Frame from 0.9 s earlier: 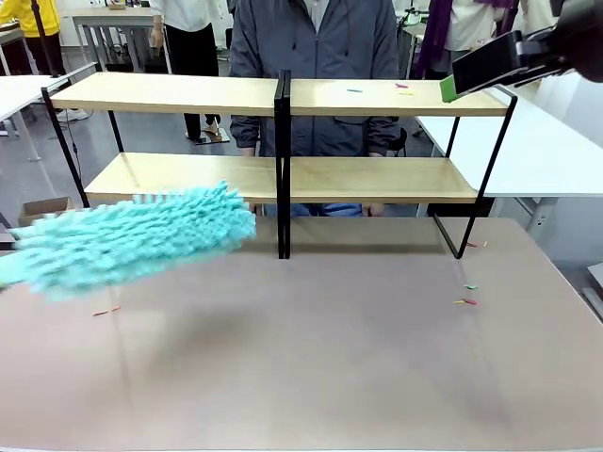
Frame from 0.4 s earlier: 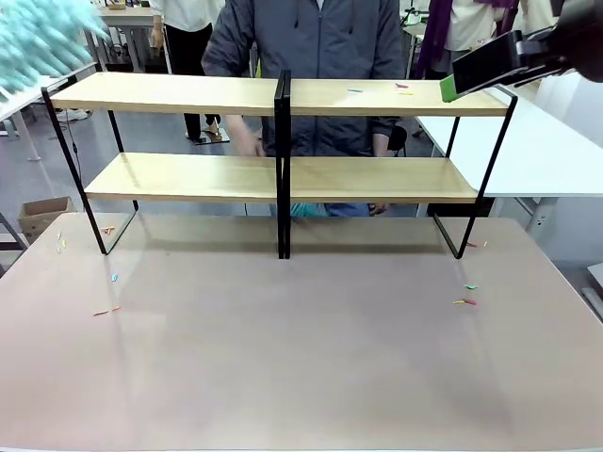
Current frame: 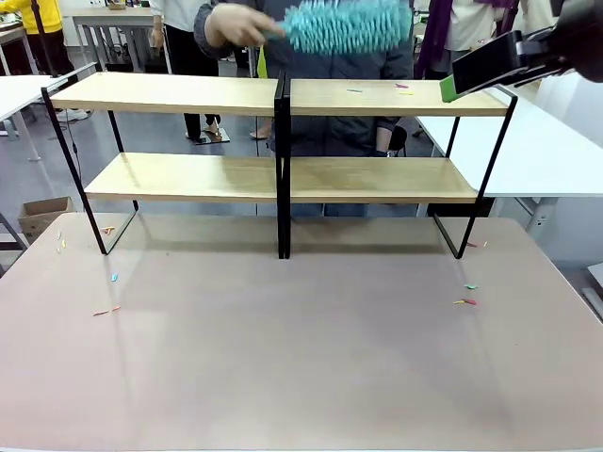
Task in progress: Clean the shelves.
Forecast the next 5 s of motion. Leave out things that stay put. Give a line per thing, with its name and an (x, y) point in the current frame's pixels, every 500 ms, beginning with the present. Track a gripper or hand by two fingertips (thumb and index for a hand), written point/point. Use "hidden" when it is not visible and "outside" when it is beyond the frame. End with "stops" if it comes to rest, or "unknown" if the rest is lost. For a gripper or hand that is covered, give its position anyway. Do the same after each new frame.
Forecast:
turquoise fluffy duster: hidden hidden hidden hidden (50, 137) (99, 283) (109, 318) (124, 304) (135, 302) (130, 334) (130, 334)
turquoise fluffy duster: (339, 26) (354, 40) (357, 65) (371, 75) (377, 68) (369, 65) hidden hidden hidden hidden (299, 209)
small blue scrap: (354, 90) (354, 90) hidden hidden (321, 313) stops
small yellow scrap: (406, 93) (406, 93) hidden hidden (356, 281) stops
small pink scrap: (401, 86) (401, 86) hidden hidden hidden (375, 277) stops
hand on the left: (284, 32)/(267, 42) (290, 27)/(297, 36) (285, 39)/(291, 52) (292, 41)/(298, 57) (304, 50)/(312, 63) (295, 112)/(300, 121) (271, 207)/(268, 216) (269, 207)/(268, 216) (270, 206)/(269, 215) (279, 202)/(277, 214) outside
hand on the right: (376, 187)/(379, 198) (384, 186)/(387, 197) (383, 186)/(385, 197) (380, 186)/(383, 197) (378, 188)/(381, 198) (376, 195)/(378, 205) (374, 206)/(375, 215) (377, 205)/(377, 214) (380, 204)/(379, 213) (388, 203)/(383, 212) (392, 203)/(386, 213)
robot's left gripper: outside outside outside outside outside outside outside (40, 326)/(43, 322) (42, 325)/(52, 311) (24, 314)/(45, 296) outside
robot's right gripper: (513, 81)/(446, 90) (513, 81)/(446, 90) (513, 81)/(446, 90) (513, 81)/(446, 90) outside/(598, 103) outside outside (562, 274)/(551, 218) (580, 275)/(569, 216) (581, 274)/(570, 215) (592, 225)/(597, 156)

